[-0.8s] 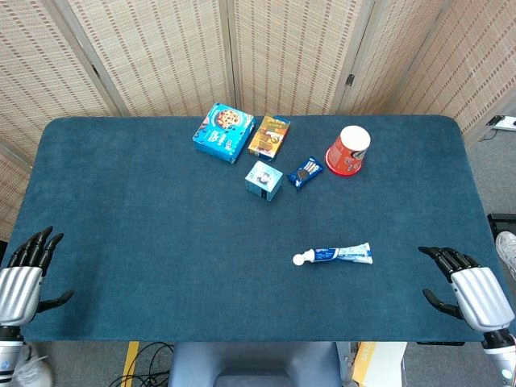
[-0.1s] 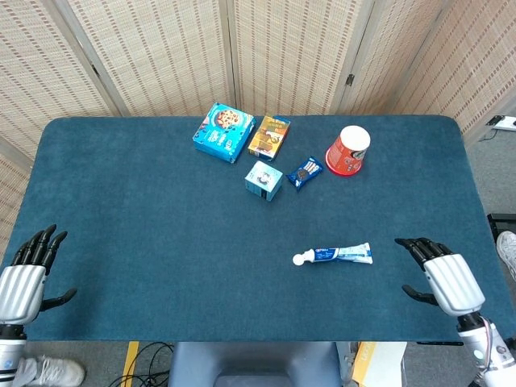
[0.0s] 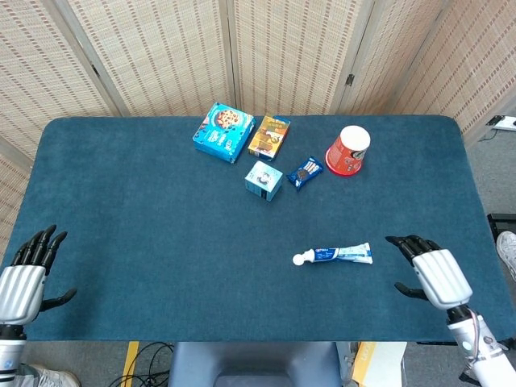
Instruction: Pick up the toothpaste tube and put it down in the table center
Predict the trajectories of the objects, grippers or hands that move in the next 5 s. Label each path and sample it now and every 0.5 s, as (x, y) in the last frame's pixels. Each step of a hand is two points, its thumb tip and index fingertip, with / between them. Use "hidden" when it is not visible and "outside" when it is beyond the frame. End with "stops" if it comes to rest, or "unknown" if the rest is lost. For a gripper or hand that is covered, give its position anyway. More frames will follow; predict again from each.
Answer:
blue and white toothpaste tube: (335, 255) (335, 255) (335, 255) (333, 255) (314, 256) (264, 258) (230, 262) (221, 264) (222, 269) (222, 271) (214, 272)
left robot hand: (76, 289)/(66, 233) (74, 292)/(64, 235) (72, 294)/(62, 237) (71, 293)/(60, 236) (78, 284)/(68, 228) (111, 273)/(109, 217) (154, 271)/(159, 215) (183, 269)/(189, 213) (190, 265)/(196, 208) (186, 261)/(188, 200) (184, 260)/(186, 198)
right robot hand: (395, 285)/(385, 238) (363, 273)/(351, 236) (337, 264)/(325, 236) (335, 262)/(327, 243) (319, 262)/(312, 245) (271, 266)/(266, 248) (236, 271)/(232, 252) (226, 273)/(222, 254) (226, 277)/(221, 258) (225, 278)/(219, 259) (217, 279)/(211, 259)

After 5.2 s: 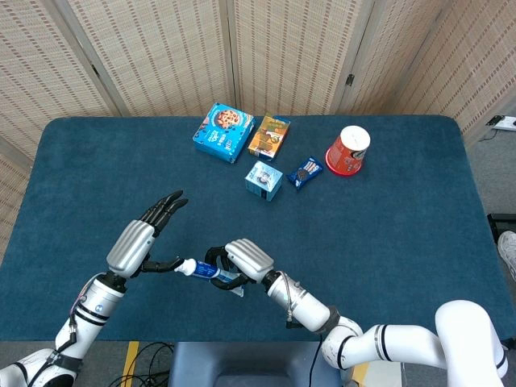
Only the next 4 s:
blue and white toothpaste tube: (209, 273) (198, 272) (198, 268) (196, 269) (209, 269) (240, 266) (251, 265) stops
left robot hand: (183, 260)/(188, 200) (196, 268)/(204, 210) (202, 270)/(210, 214) (204, 272)/(212, 219) (196, 267)/(201, 214) (180, 261)/(182, 209) (158, 255)/(155, 203) (115, 253)/(104, 193) (70, 260)/(52, 202)
right robot hand: (212, 281)/(206, 260) (198, 281)/(193, 260) (198, 278)/(191, 257) (197, 279)/(189, 258) (210, 277)/(202, 257) (247, 275)/(233, 252) (279, 268)/(254, 226) (337, 246)/(322, 212) (406, 263)/(399, 220)

